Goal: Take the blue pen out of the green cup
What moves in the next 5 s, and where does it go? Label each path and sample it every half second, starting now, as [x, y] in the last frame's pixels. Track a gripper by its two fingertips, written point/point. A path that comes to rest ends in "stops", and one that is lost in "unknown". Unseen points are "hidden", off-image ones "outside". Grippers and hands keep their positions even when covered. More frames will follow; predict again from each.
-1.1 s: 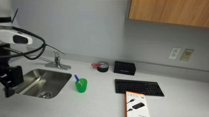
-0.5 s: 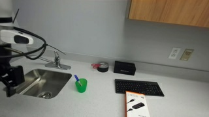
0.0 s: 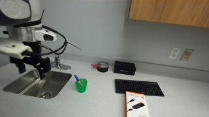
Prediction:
blue pen: [79, 81] [79, 81] [79, 81] [79, 81] [79, 81] [78, 81] [78, 82] [79, 80] [80, 74] [86, 75] [88, 77]
green cup: [81, 85] [81, 85] [81, 85] [81, 85] [81, 85] [79, 85] [78, 85] [75, 85] stops
gripper: [43, 78]/[24, 73] [62, 77]/[48, 73] [63, 77]/[49, 73] [76, 76]/[63, 72] [80, 78]/[69, 74] [80, 80]/[70, 76] [78, 78]/[75, 77] [82, 76]/[80, 76] [82, 67]/[80, 66] [90, 67]/[89, 66] [91, 69]/[89, 69]

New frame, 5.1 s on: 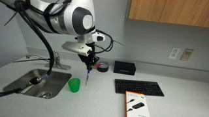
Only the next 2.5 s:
blue pen: [88, 77] [89, 80] [91, 81] [95, 83] [100, 85] [100, 85]
gripper: [91, 69]/[89, 69] [92, 74]/[91, 73] [96, 76]/[94, 75] [99, 76]/[97, 75] [103, 75]/[96, 71] [104, 73]/[96, 69]

